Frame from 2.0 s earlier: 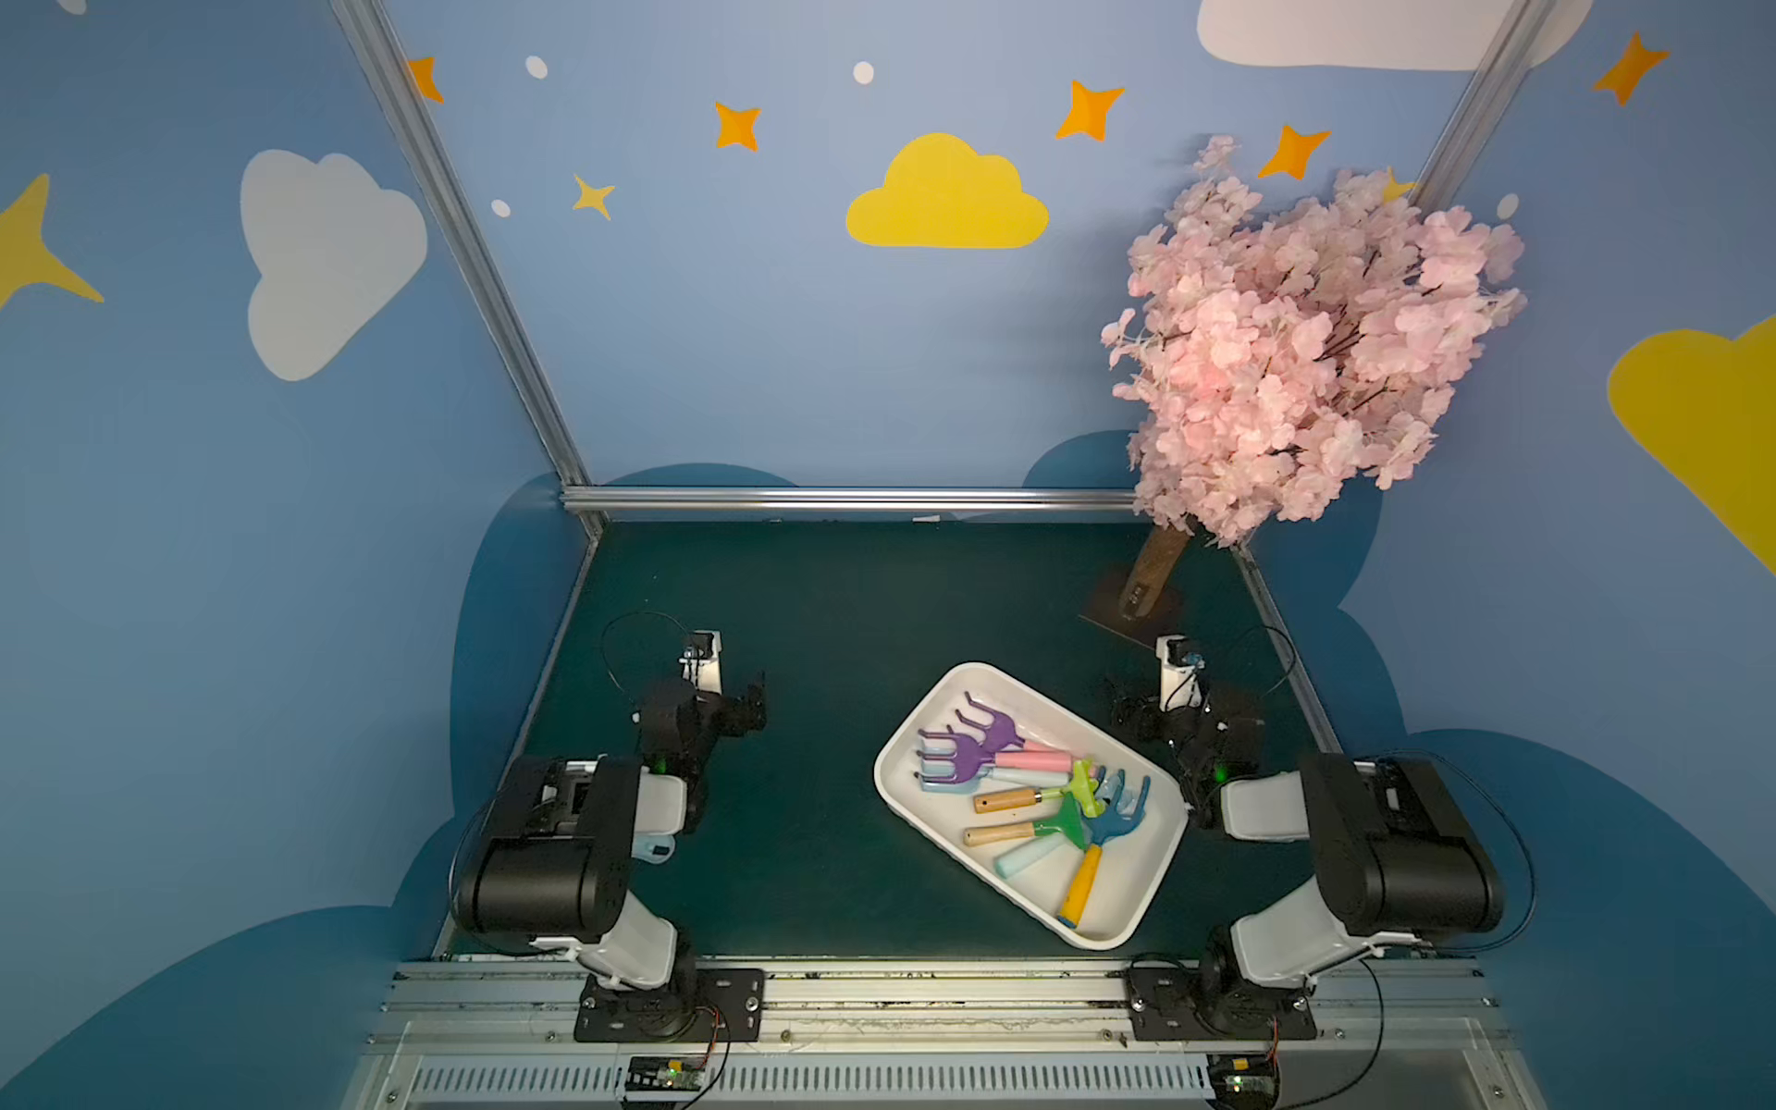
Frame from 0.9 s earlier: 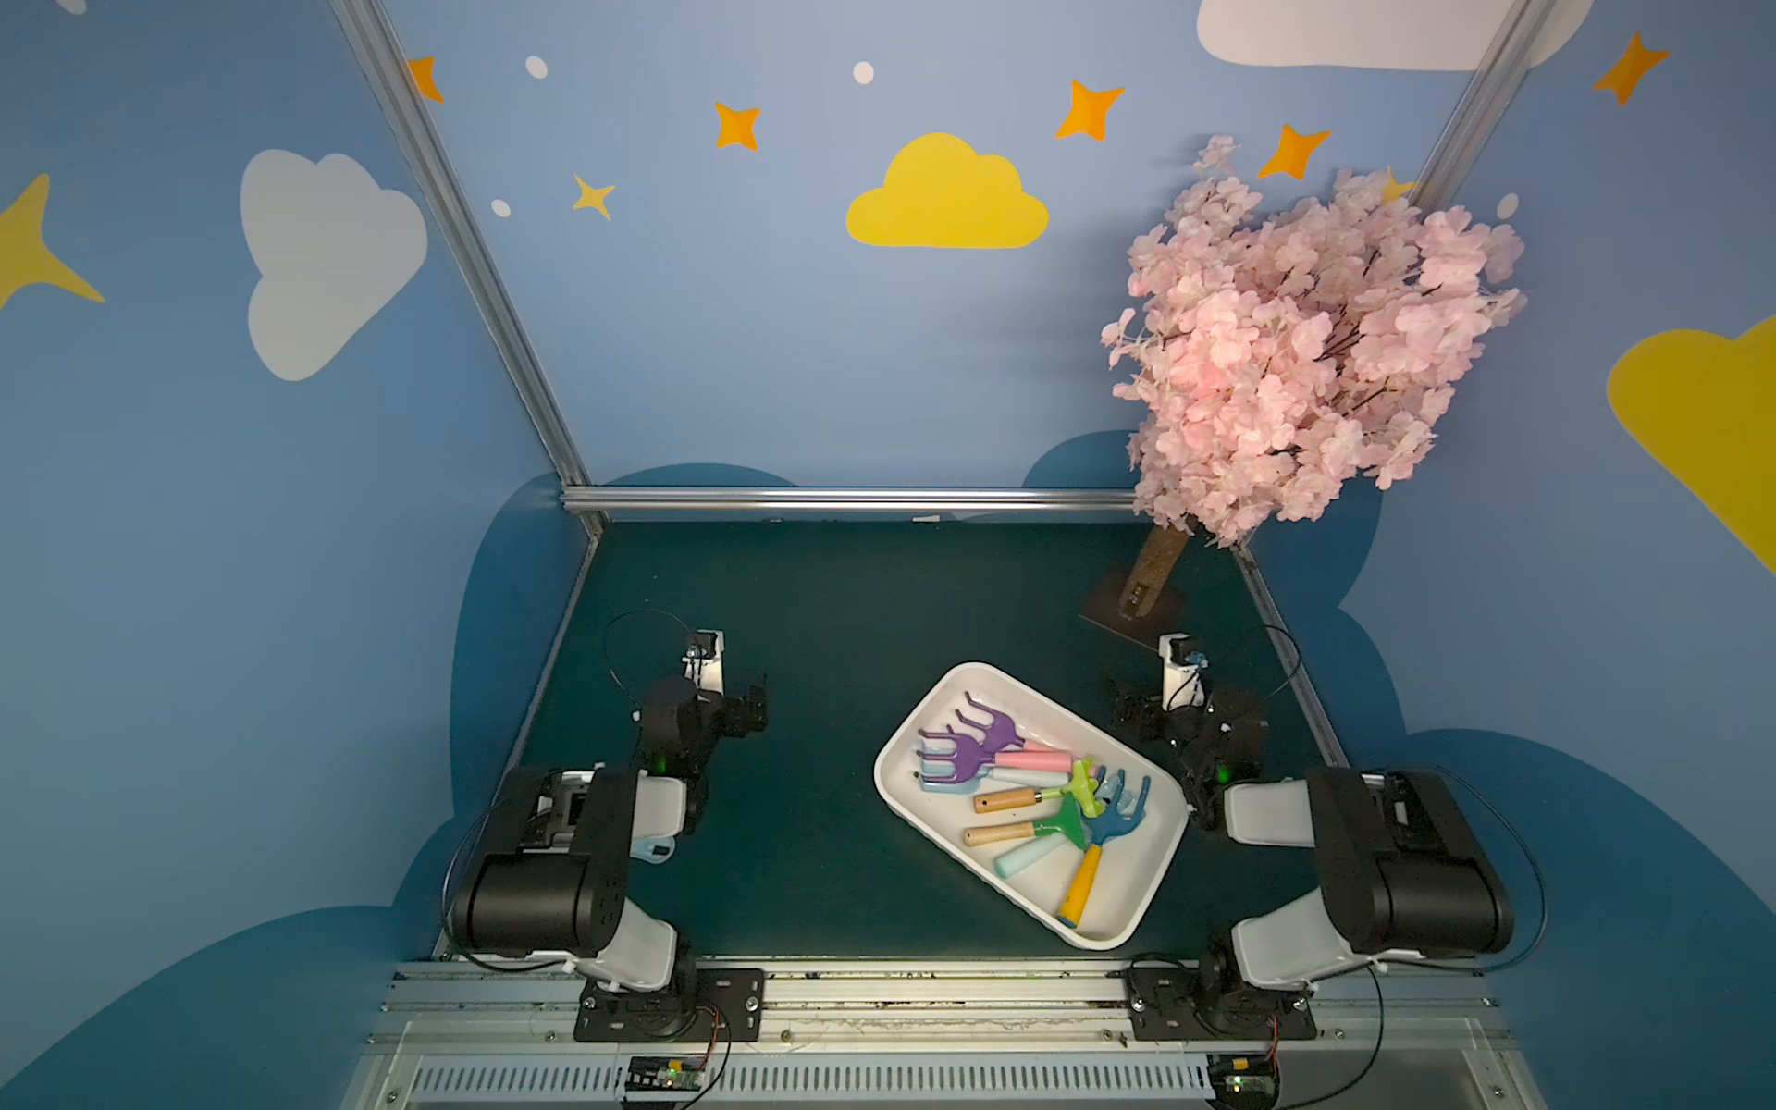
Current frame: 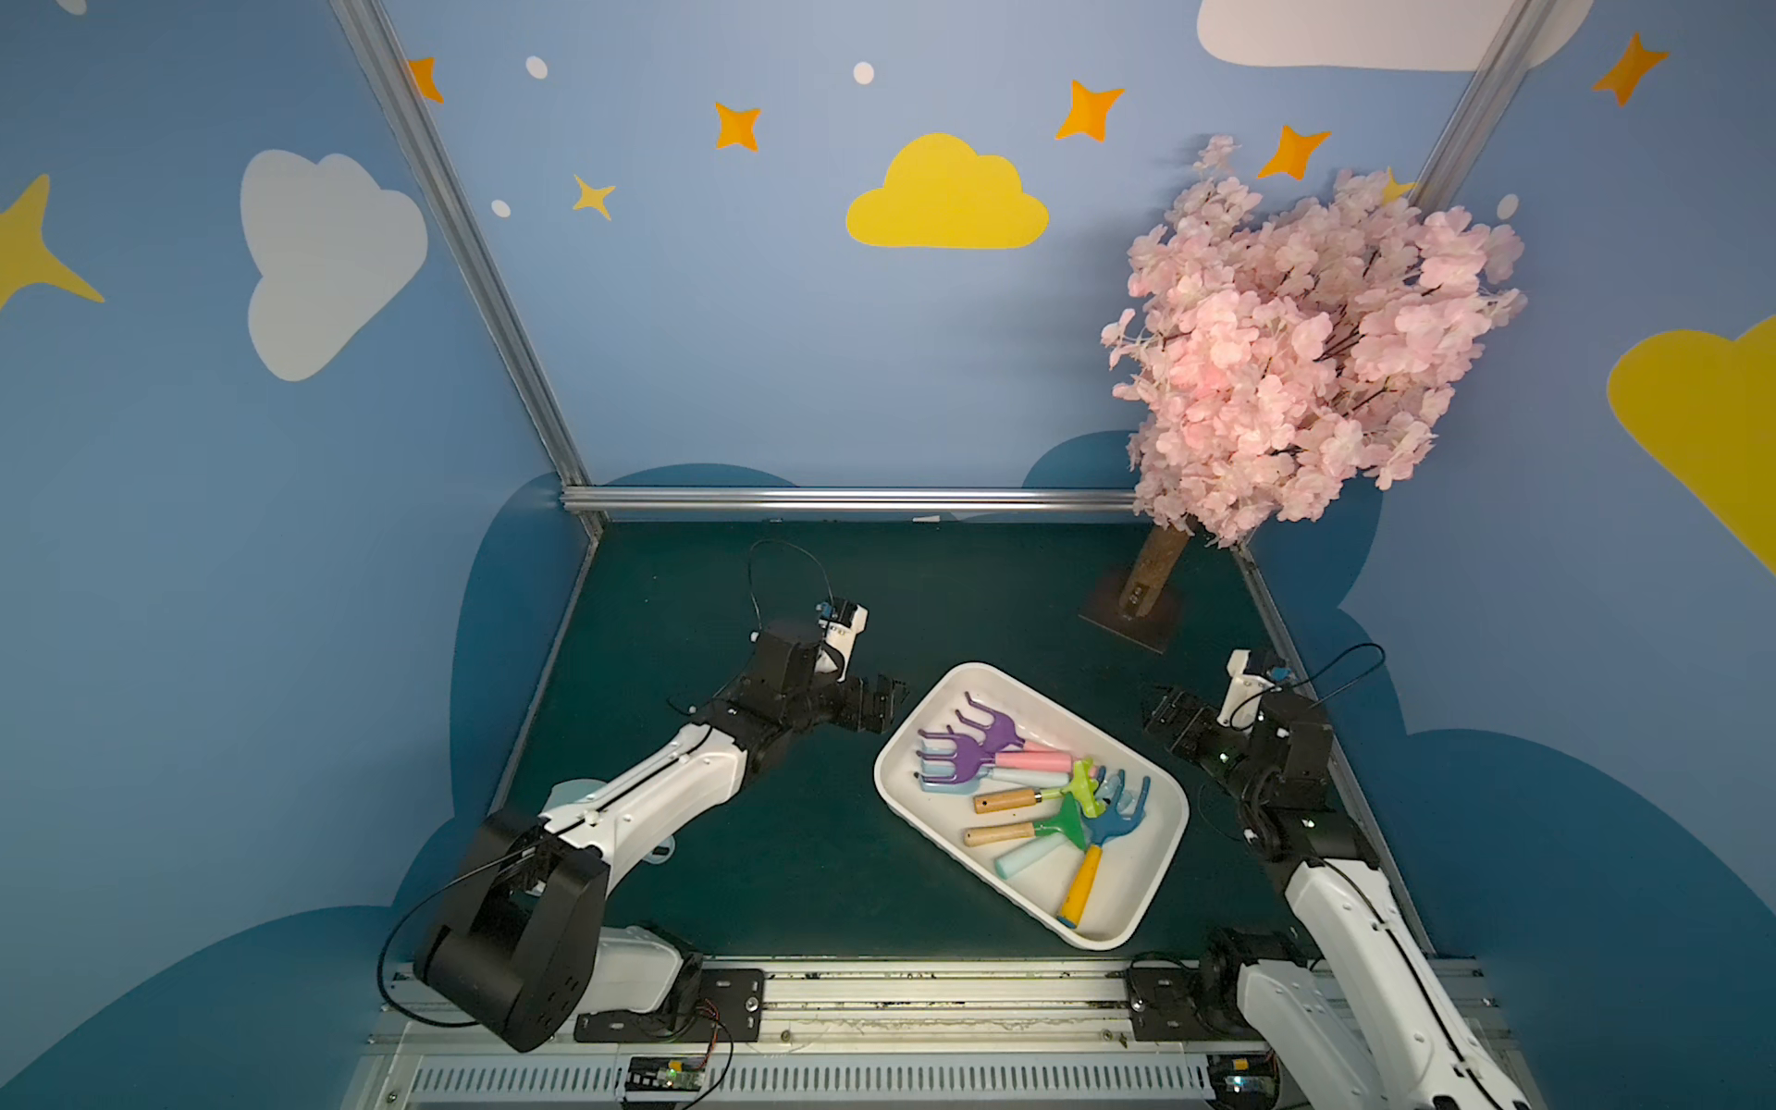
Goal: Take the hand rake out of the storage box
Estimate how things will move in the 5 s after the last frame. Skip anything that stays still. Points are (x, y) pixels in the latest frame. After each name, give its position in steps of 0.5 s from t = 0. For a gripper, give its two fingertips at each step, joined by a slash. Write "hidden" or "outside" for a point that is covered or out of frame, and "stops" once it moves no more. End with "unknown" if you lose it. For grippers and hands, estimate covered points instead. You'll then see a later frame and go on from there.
white storage box: (1030, 805) (1030, 805) (1025, 791) (968, 717) (935, 635) (923, 601) stops
dark green rake with wooden handle: (1032, 827) (1032, 827) (1030, 815) (983, 742) (951, 655) (940, 620) stops
lime green rake with wooden handle: (1041, 794) (1041, 794) (1036, 782) (982, 711) (946, 631) (934, 601) stops
blue rake with yellow handle: (1102, 844) (1102, 844) (1099, 830) (1043, 738) (1005, 643) (992, 605) (985, 591) stops
purple rake with pink handle: (1013, 738) (1013, 738) (1006, 731) (945, 672) (910, 600) (895, 574) stops
purple rake with pink handle: (993, 758) (993, 758) (987, 751) (932, 689) (901, 616) (887, 590) stops
light blue rake with pale handle: (988, 780) (988, 780) (986, 771) (932, 707) (901, 633) (887, 607) stops
light blue fork with pale handle: (1063, 835) (1063, 835) (1058, 821) (1008, 741) (976, 653) (965, 617) (963, 602) stops
left gripper: (885, 730)/(902, 685) (943, 760)/(960, 735) (927, 746)/(942, 728) (869, 688)/(885, 678) (835, 619)/(851, 613) (820, 593)/(837, 588) (807, 592)/(825, 584) (803, 603)/(813, 576) (787, 629)/(789, 590) stops
right gripper: (1146, 727)/(1163, 688) (1132, 744)/(1146, 708) (1128, 748)/(1141, 712) (1109, 745)/(1123, 709) (1051, 670)/(1063, 641) (1021, 627)/(1032, 602) (997, 610)/(1007, 584) (947, 624)/(947, 593) (933, 620)/(933, 589) stops

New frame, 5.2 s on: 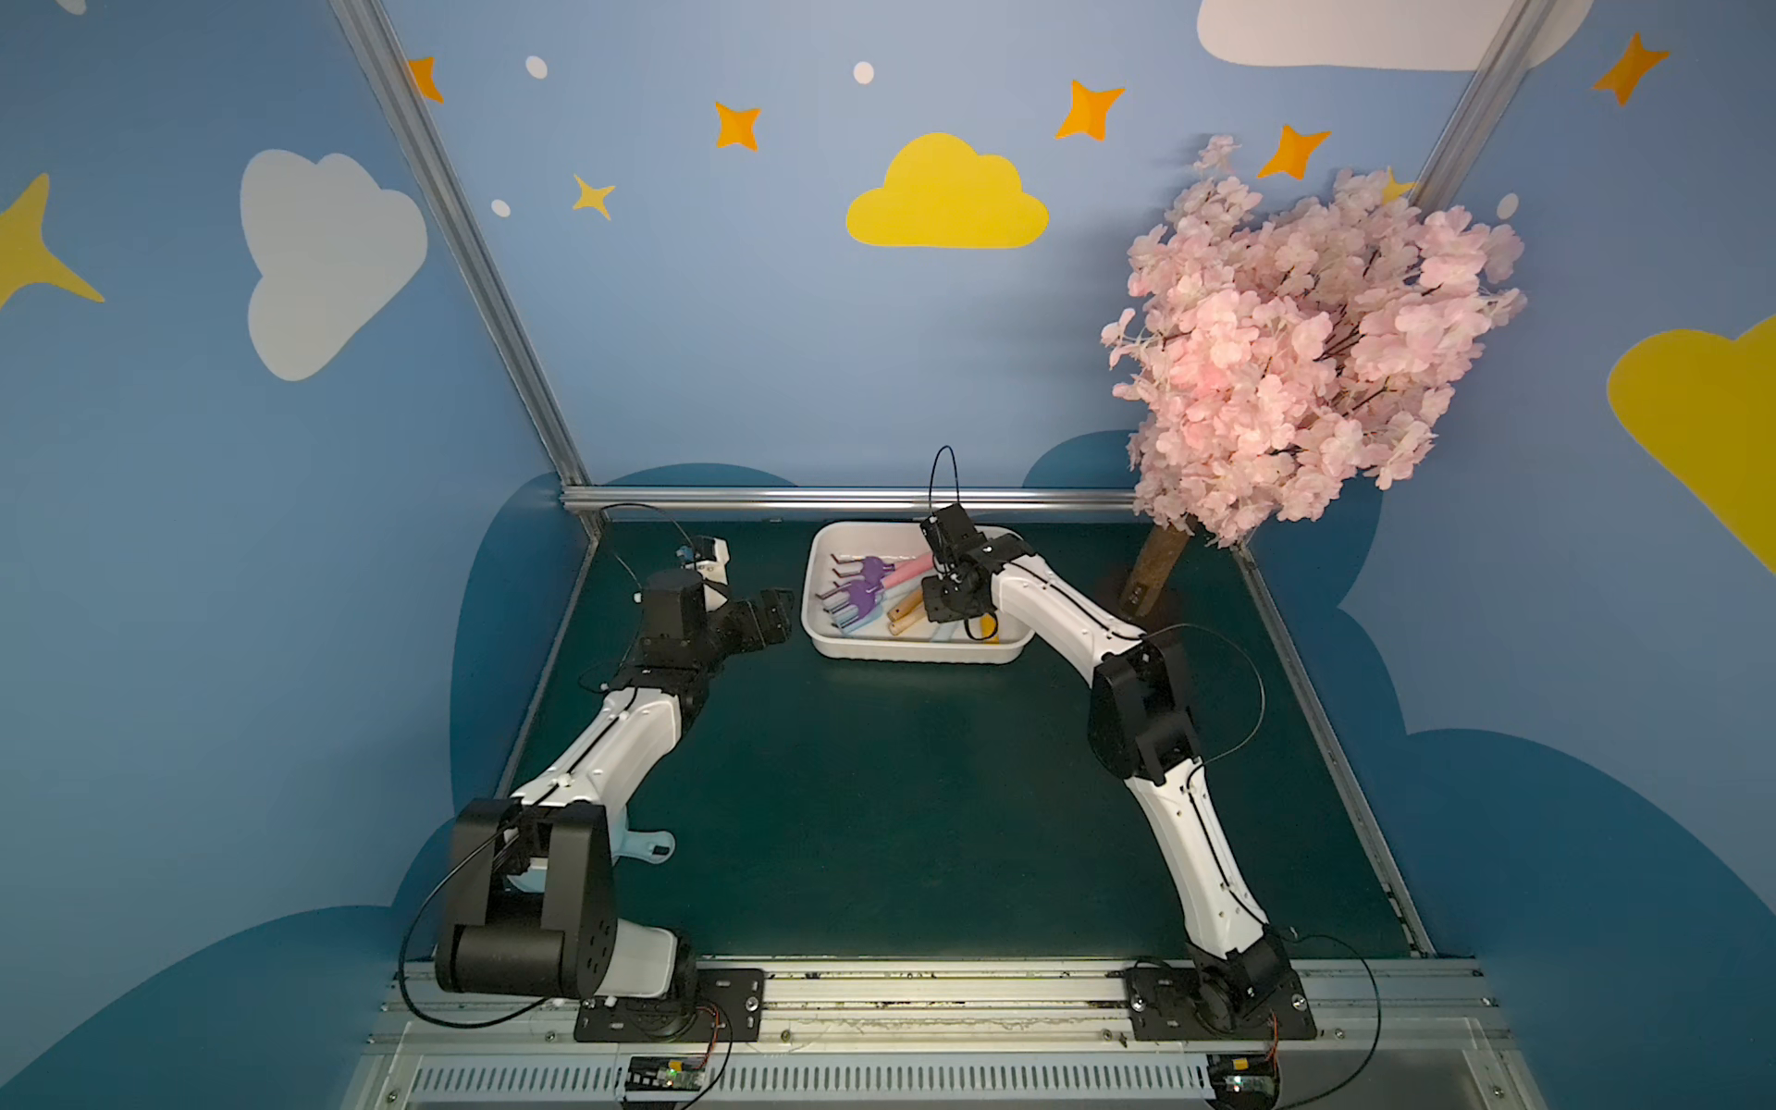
left gripper: (788, 635)/(788, 597) (805, 638)/(805, 599) (800, 644)/(800, 605) (795, 655)/(795, 616) (802, 655)/(802, 616) (810, 655)/(813, 618) (816, 656)/(821, 619) (818, 658)/(824, 621) (822, 642)/(832, 604) (827, 624)/(845, 588) (871, 646)/(897, 616)
right gripper: (927, 616)/(930, 588) (935, 602)/(935, 572) (913, 620)/(921, 596) (906, 617)/(924, 607) (932, 619)/(952, 613) (948, 620)/(950, 602) (957, 620)/(946, 592) (955, 617)/(943, 589) (963, 614)/(953, 588) (974, 613)/(966, 587) (983, 618)/(975, 589)

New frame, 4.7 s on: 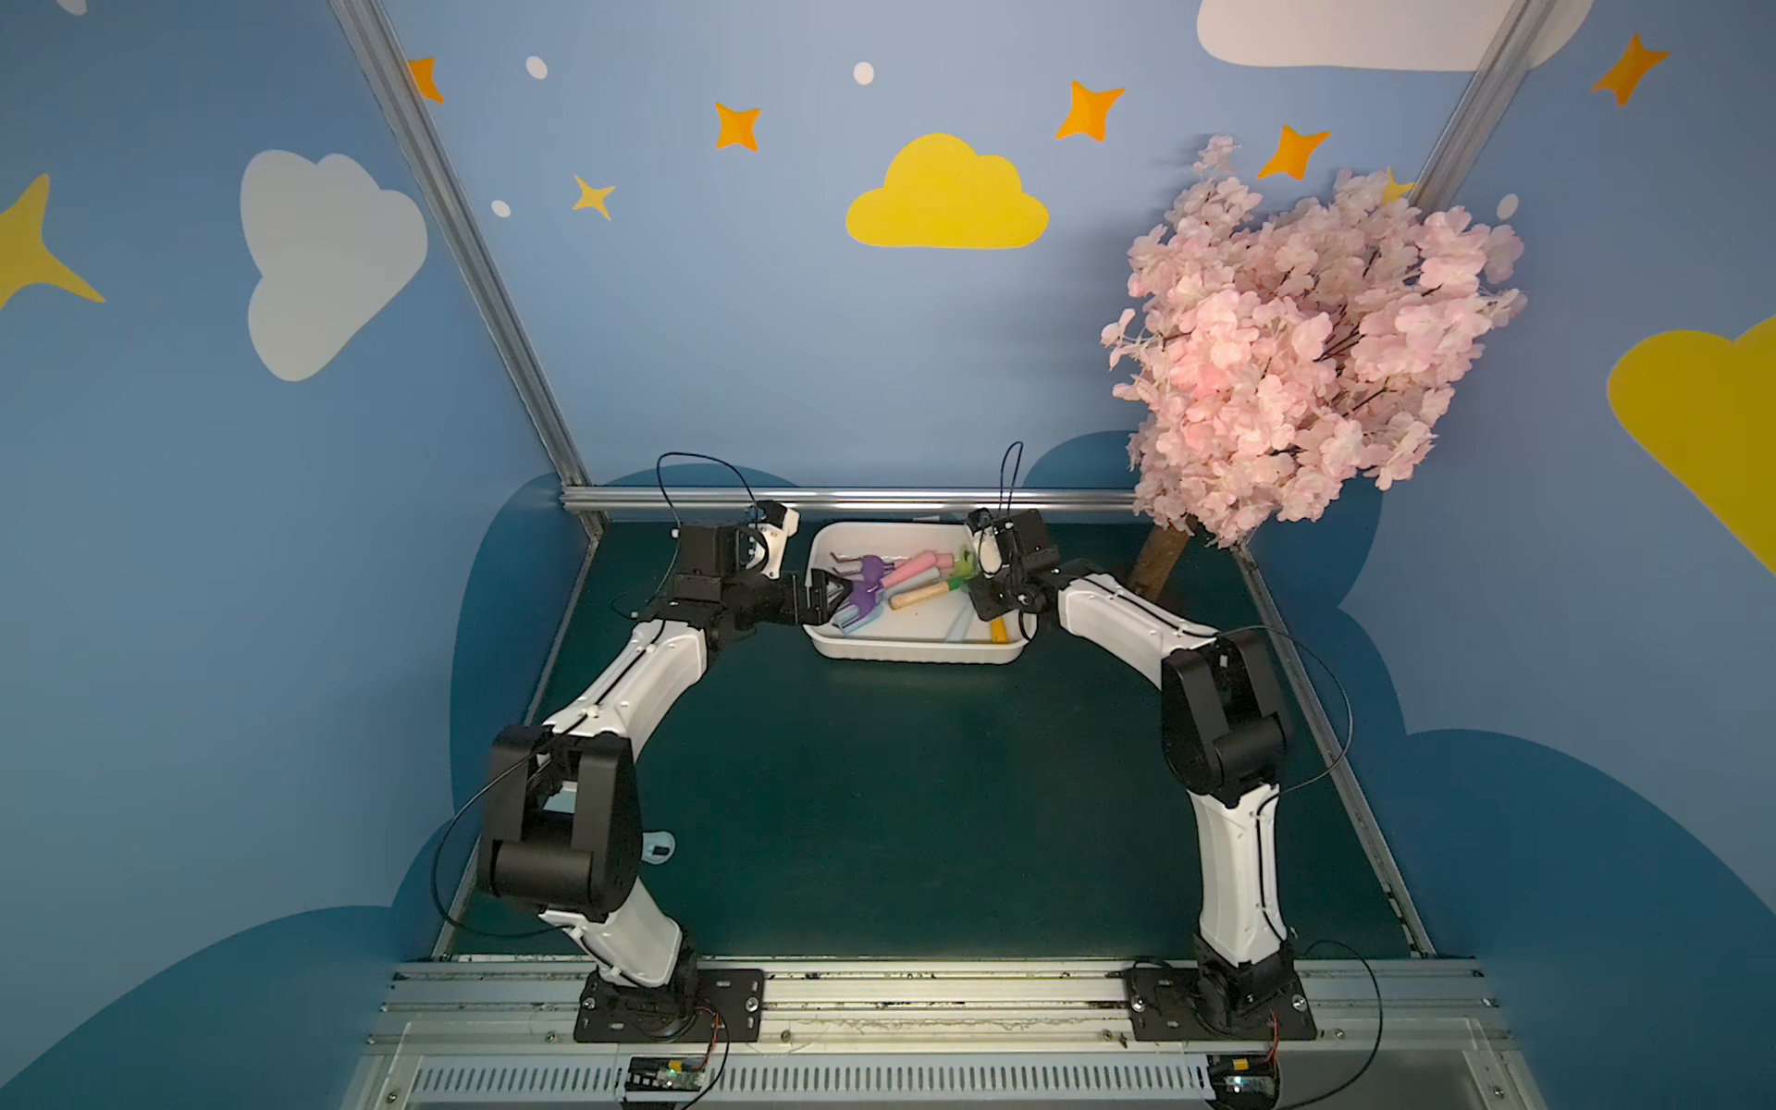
dark green rake with wooden handle: (938, 588) (943, 591) (957, 615) (966, 629) (966, 640) (924, 676) (891, 717) (871, 741) (877, 744) (835, 726) (817, 710)
left gripper: (830, 619)/(852, 586) (899, 663)/(927, 635) (921, 669)/(937, 645) (935, 675)/(946, 653) (933, 682)/(944, 659) (895, 727)/(911, 704) (873, 760)/(885, 734) (866, 777)/(874, 752) (869, 771)/(894, 769) (823, 754)/(848, 753) (803, 735)/(828, 735)
right gripper: (980, 613)/(971, 586) (985, 622)/(977, 591) (993, 633)/(985, 605) (1000, 640)/(991, 612) (1009, 643)/(1000, 609) (1026, 640)/(1033, 601) (1044, 637)/(1048, 598) (1055, 641)/(1060, 602) (1060, 649)/(1066, 610) (1062, 649)/(1068, 610) (1041, 646)/(1048, 610)

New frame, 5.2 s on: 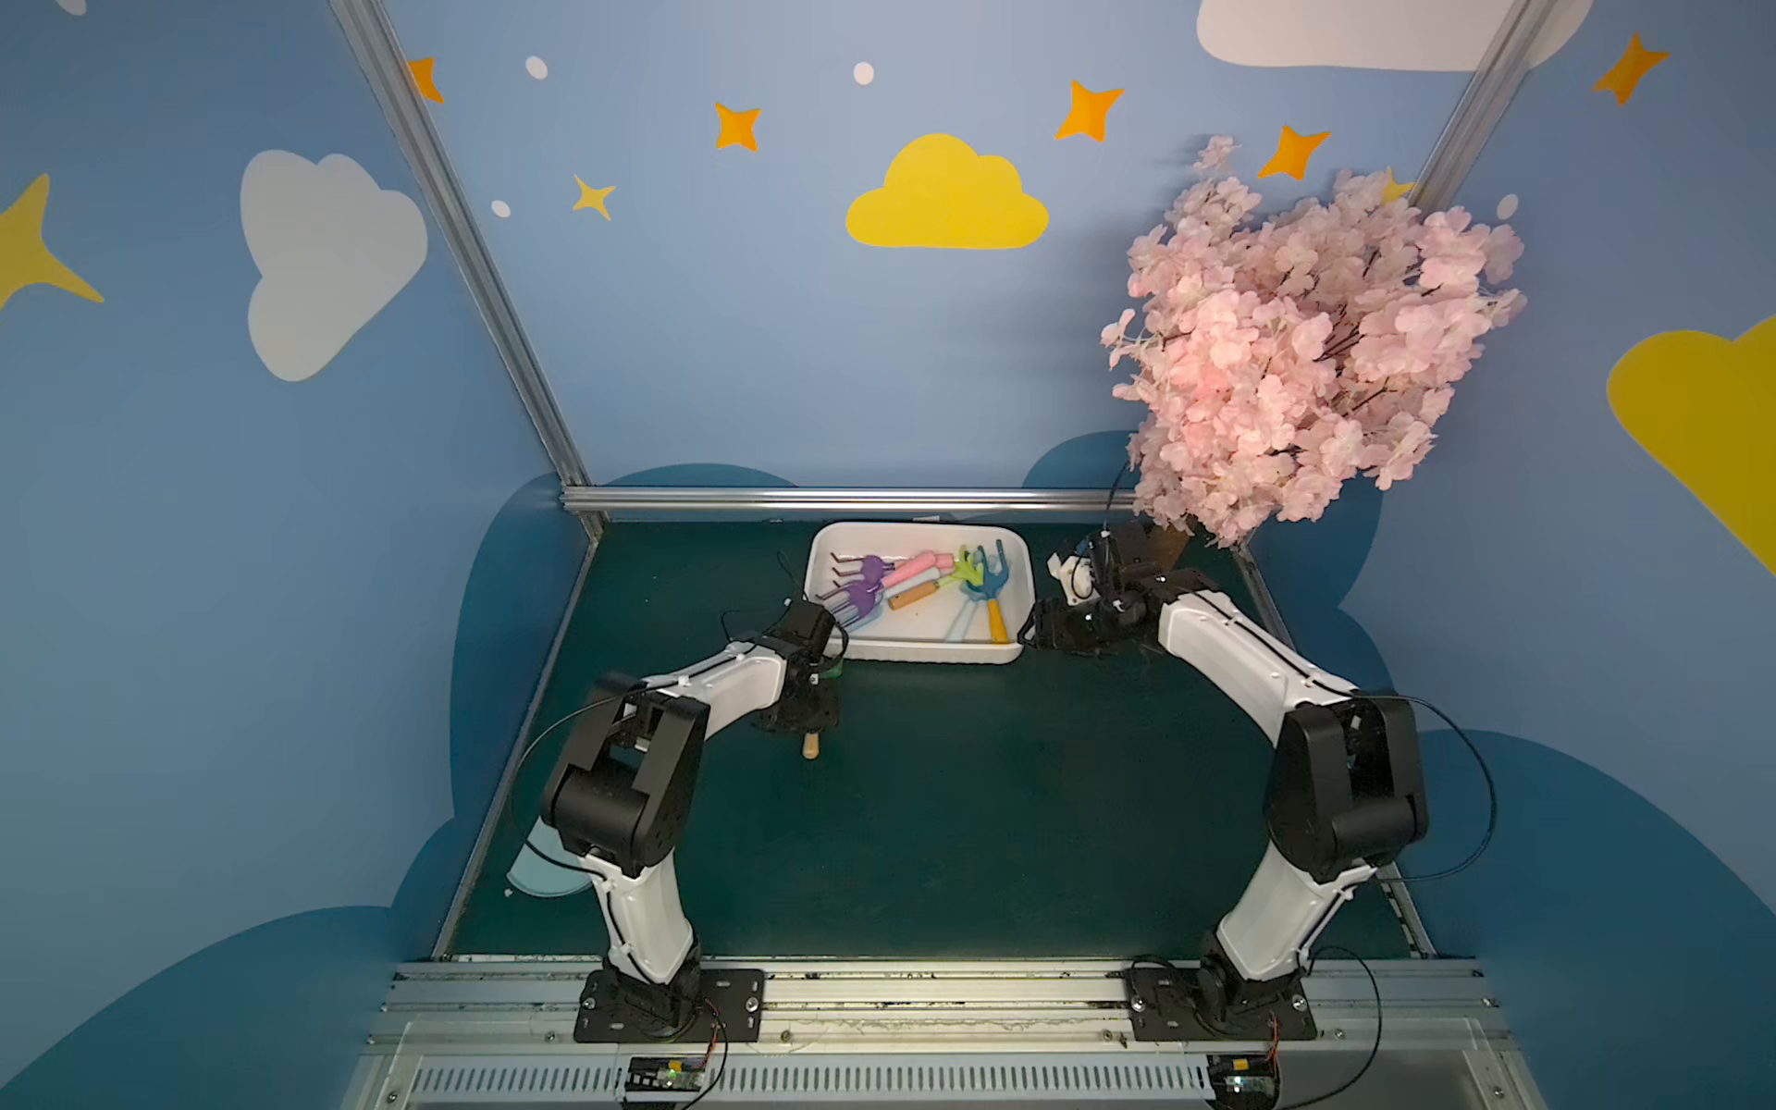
left gripper: (802, 727)/(827, 727) (799, 724)/(830, 724) (804, 717)/(830, 708) (821, 724)/(835, 691) (830, 727)/(838, 691) (833, 727)/(841, 691) (840, 730)/(846, 694) (848, 730)/(856, 694) stops
right gripper: (1027, 644)/(1035, 610) (1016, 630)/(1024, 599) (983, 614)/(985, 583) (966, 602)/(966, 572) (960, 583)/(957, 555) (966, 594)/(963, 566) (972, 588)/(967, 561) (975, 575)/(972, 550) (978, 568)/(972, 543) (970, 578)/(965, 551) (973, 584)/(970, 559)

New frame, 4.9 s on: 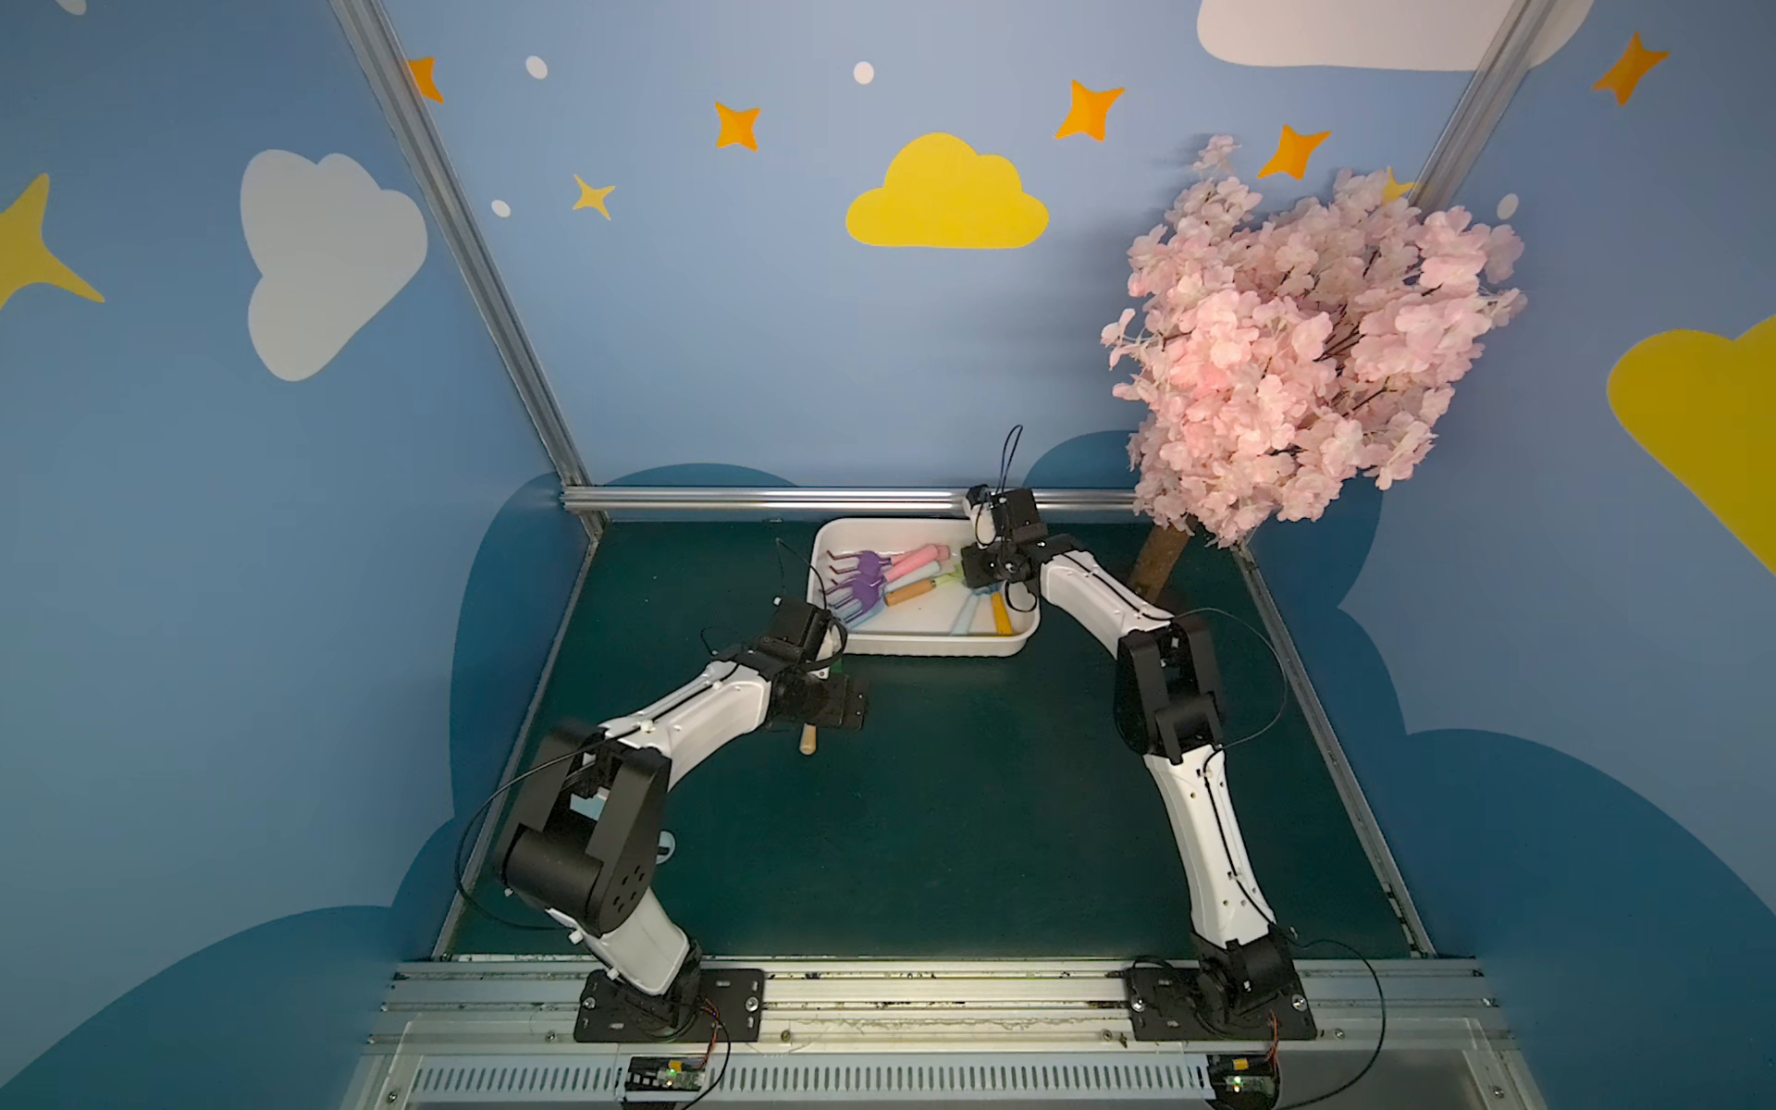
lime green rake with wooden handle: (935, 580) (950, 588) (957, 588) (963, 685) (927, 738) (919, 741) (914, 740) (883, 729) (875, 709) stops
left gripper: (860, 727)/(869, 691) (854, 722)/(863, 685) (849, 710)/(866, 666) (866, 730)/(891, 680) (880, 758)/(905, 713) (893, 798)/(918, 765) (886, 786)/(914, 773) (869, 767)/(899, 762) (864, 741)/(898, 740) (861, 733)/(894, 727) (857, 730)/(888, 716)
right gripper: (968, 583)/(966, 558) (989, 590)/(989, 564) (1010, 597)/(1010, 569) (1016, 680)/(1007, 658) (971, 724)/(960, 702) (970, 723)/(954, 695) (983, 713)/(972, 682) (1008, 708)/(999, 678) (1022, 708)/(1013, 673) (1014, 679)/(1003, 642) (1002, 644)/(988, 605)

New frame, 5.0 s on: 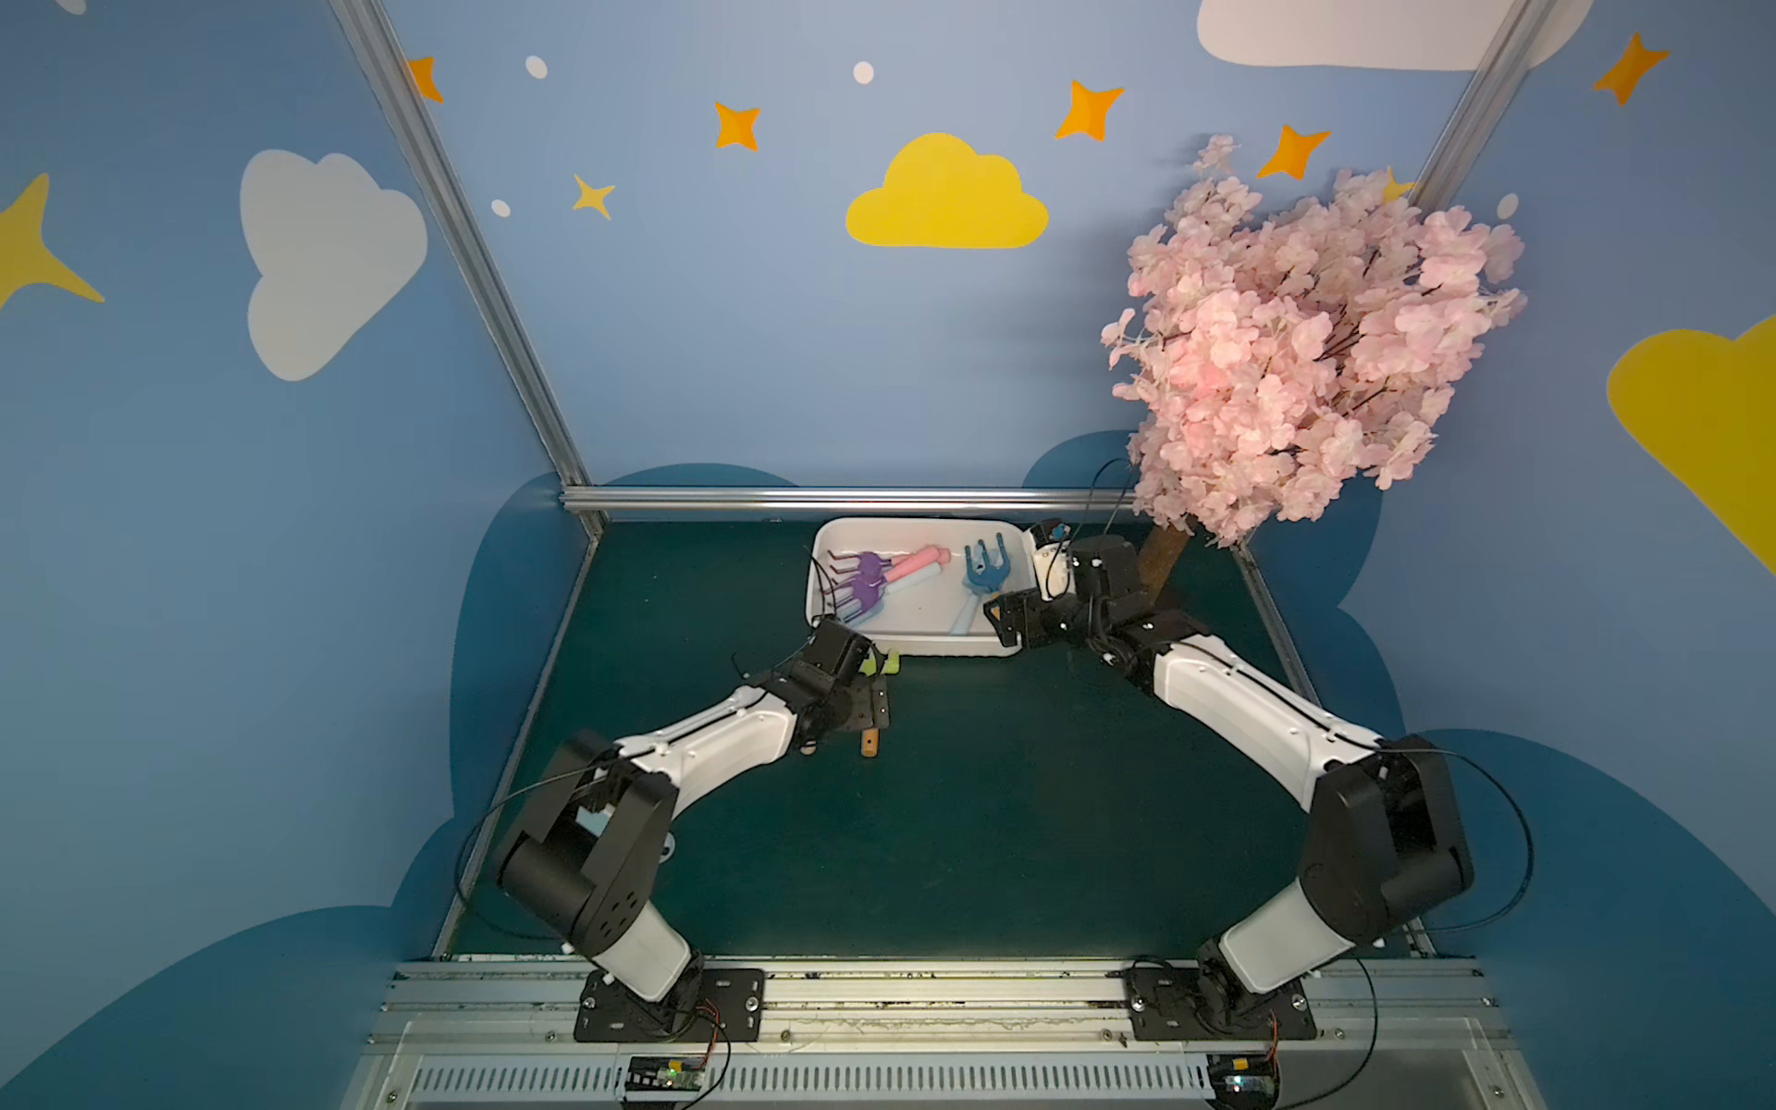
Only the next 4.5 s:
blue rake with yellow handle: (993, 586) (993, 586) (993, 586) (986, 586) (981, 582) (984, 574) (980, 610) (954, 712) (945, 723) (934, 717)
left gripper: (857, 730)/(888, 716) (815, 739)/(821, 699) (810, 744)/(816, 699) (810, 743)/(816, 699) (810, 741)/(816, 697) (810, 741)/(816, 697) (811, 746)/(817, 702) (813, 753)/(818, 709) stops
right gripper: (1002, 644)/(988, 605) (961, 619)/(955, 584) (967, 622)/(962, 593) (960, 620)/(978, 607) (963, 608)/(988, 600) (972, 595)/(994, 586) (975, 637)/(991, 620) (956, 737)/(963, 714) (939, 748)/(956, 735) (929, 737)/(948, 731)

